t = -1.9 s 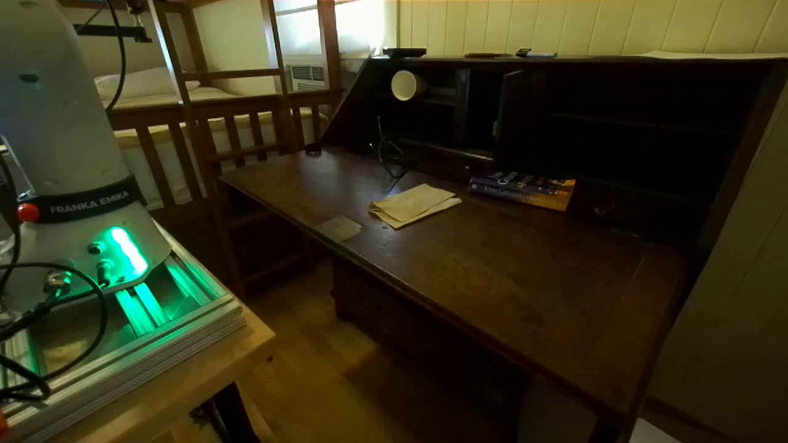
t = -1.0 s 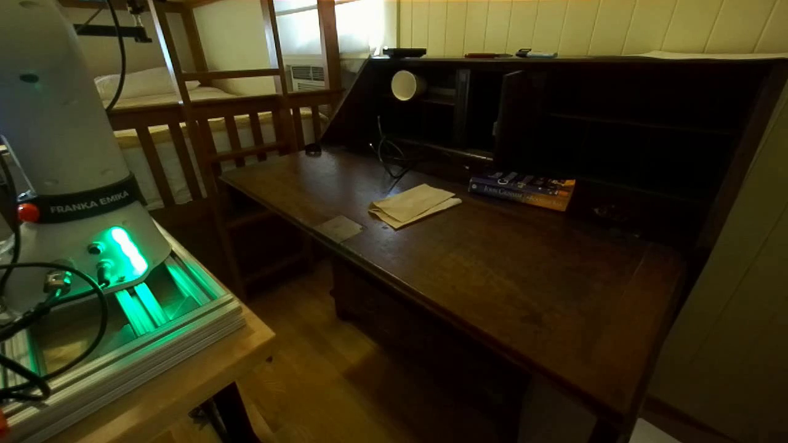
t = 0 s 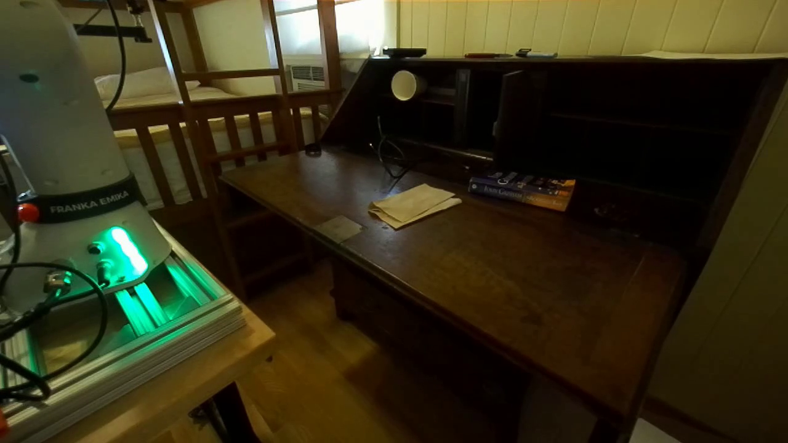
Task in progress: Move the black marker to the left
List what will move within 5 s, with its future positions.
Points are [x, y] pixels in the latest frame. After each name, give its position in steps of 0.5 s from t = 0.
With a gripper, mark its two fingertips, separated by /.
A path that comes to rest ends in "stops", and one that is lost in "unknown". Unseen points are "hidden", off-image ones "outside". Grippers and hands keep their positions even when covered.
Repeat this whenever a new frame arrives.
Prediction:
gripper: outside outside outside outside outside outside outside/[478, 10] outside outside outside/[506, 9] outside/[526, 3]

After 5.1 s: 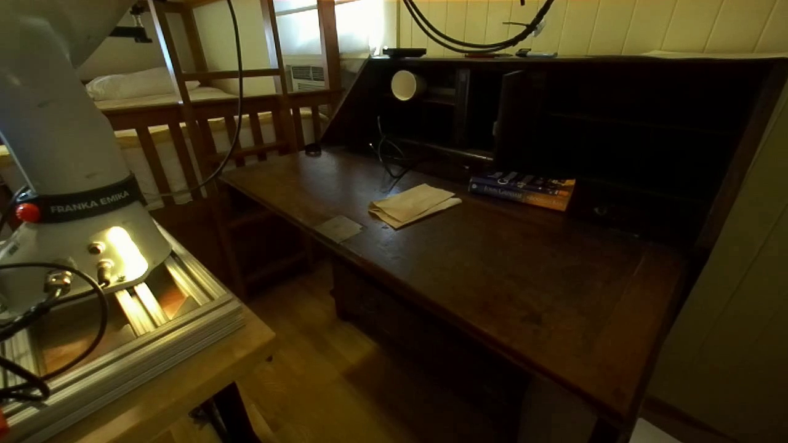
gripper: outside/[526, 4] outside/[528, 9] [572, 17]/[526, 22] [585, 11]/[540, 25] [554, 33]/[518, 49] [559, 14]/[524, 35] [575, 6]/[539, 32] [587, 5]/[551, 34] [592, 18]/[558, 49] [592, 23]/[558, 53] [587, 28]/[551, 55]

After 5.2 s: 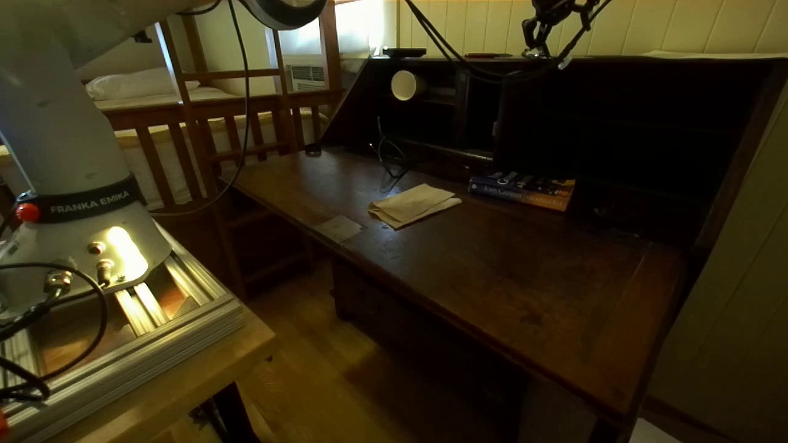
black marker: [536, 54] [532, 54] [528, 54] [528, 54] [528, 54] [528, 54] [528, 54] [528, 54] [528, 54] [509, 41] [488, 27]
gripper: [586, 30]/[549, 55] [579, 37]/[540, 58] [578, 26]/[539, 48] [562, 11]/[522, 28] [559, 11]/[516, 20] [548, 47]/[509, 51] [540, 51]/[506, 55] [546, 50]/[515, 51] [535, 56]/[524, 57] [523, 53]/[513, 54] [494, 19]/[484, 18]

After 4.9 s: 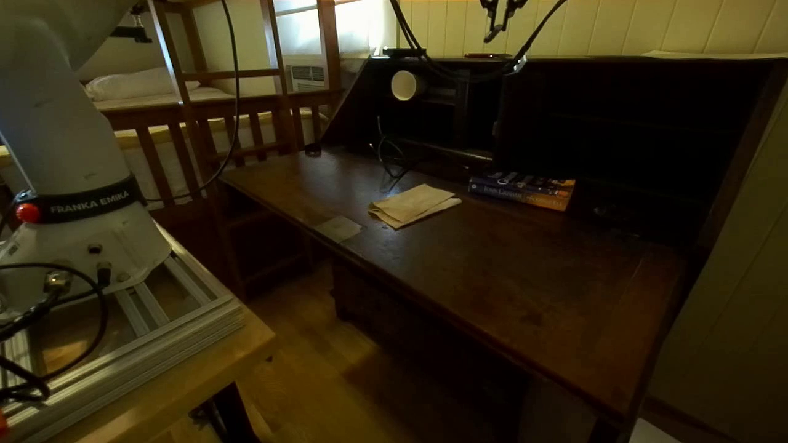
black marker: [495, 32] [473, 13] [488, 6] [490, 6] [485, 13] [469, 23] [469, 23] [473, 21] hidden hidden hidden
gripper: [503, 30]/[493, 30] [485, 5]/[474, 4] outside outside [501, 11]/[492, 12] [467, 30]/[459, 29] [467, 30]/[459, 29] [482, 20]/[474, 19] outside outside outside

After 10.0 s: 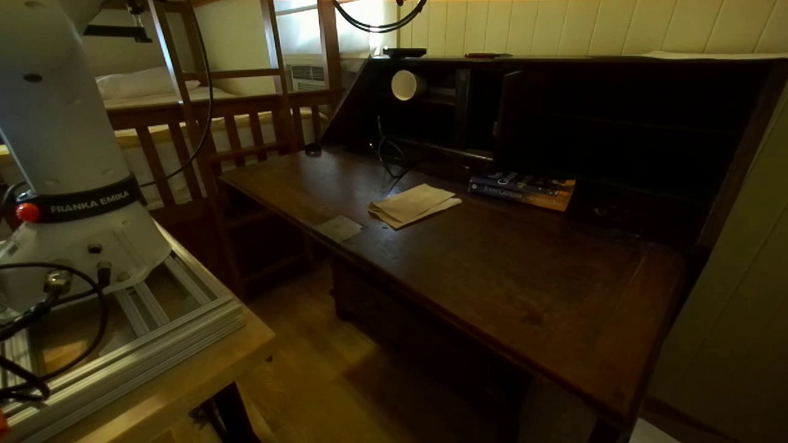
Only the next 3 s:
black marker: hidden hidden hidden [432, 32] [420, 42] [408, 52] [408, 53]
gripper: outside outside [426, 6]/[418, 8] [433, 16]/[426, 19] [424, 31]/[417, 34] [416, 52]/[407, 55] [437, 30]/[415, 37]

